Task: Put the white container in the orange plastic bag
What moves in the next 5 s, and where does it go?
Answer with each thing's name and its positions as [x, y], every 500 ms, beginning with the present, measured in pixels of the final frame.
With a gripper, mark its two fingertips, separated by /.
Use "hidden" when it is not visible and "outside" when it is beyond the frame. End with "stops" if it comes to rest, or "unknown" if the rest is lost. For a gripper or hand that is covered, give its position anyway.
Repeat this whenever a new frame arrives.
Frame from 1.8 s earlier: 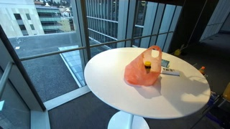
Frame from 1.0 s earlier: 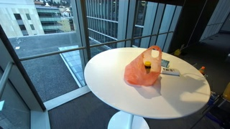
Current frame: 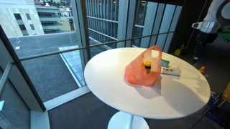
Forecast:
gripper: [195, 57]/[194, 62] [196, 57]/[194, 62] [191, 61]/[192, 66] [183, 64]/[186, 71] [175, 66]/[178, 72] [172, 67]/[174, 73] [173, 67]/[175, 73] [174, 69]/[176, 74] [175, 70]/[177, 74] [176, 70]/[177, 73] [177, 68]/[178, 71]

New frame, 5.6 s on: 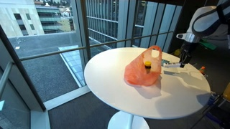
white container: [173, 65] [176, 64] [178, 64] [178, 64] [175, 59] [171, 55] [168, 59] [165, 63] [165, 66] [168, 66] [168, 68]
gripper: [180, 64]/[182, 67] [184, 63]/[185, 66] [186, 63]/[187, 66] [186, 64]/[188, 67] [183, 57]/[185, 61] [181, 53]/[184, 56] [177, 54]/[179, 58] [172, 61]/[175, 65] [172, 65]/[175, 68] [176, 64]/[178, 67] [176, 66]/[178, 69]

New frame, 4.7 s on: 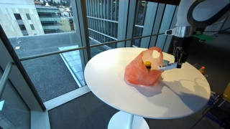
white container: [169, 66] [168, 69] [170, 79] [170, 80] [170, 80] [170, 80] [170, 80] [170, 80] [170, 80] [170, 80] [171, 77]
gripper: [176, 64]/[179, 68] [175, 67]/[177, 70] [172, 67]/[174, 71] [170, 64]/[173, 69] [173, 63]/[176, 69] [178, 69]/[182, 75] [179, 74]/[183, 80] [178, 75]/[182, 82] [178, 78]/[181, 83] [178, 79]/[180, 83] [178, 75]/[180, 79]

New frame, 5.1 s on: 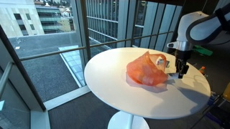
white container: [171, 76] [168, 74] [166, 71] [161, 71] [156, 70] [153, 68] [148, 64] [145, 64] [143, 68] stops
orange plastic bag: [147, 70] [147, 70] [146, 70] [145, 70] [143, 69] [140, 68] [138, 67] [138, 68] [138, 70] stops
yellow-capped bottle: [147, 71] [147, 71] [147, 71] [146, 70] [144, 69] [142, 68] [139, 68] [138, 68] [135, 71] stops
gripper: [178, 74]/[180, 78] [176, 70]/[179, 74] [173, 67]/[175, 71] [168, 67]/[169, 70] [164, 67]/[165, 70] [160, 65]/[161, 68] [156, 60]/[157, 63] [153, 60]/[153, 63] [150, 59]/[150, 63] [151, 56]/[150, 62] [163, 54]/[162, 58]

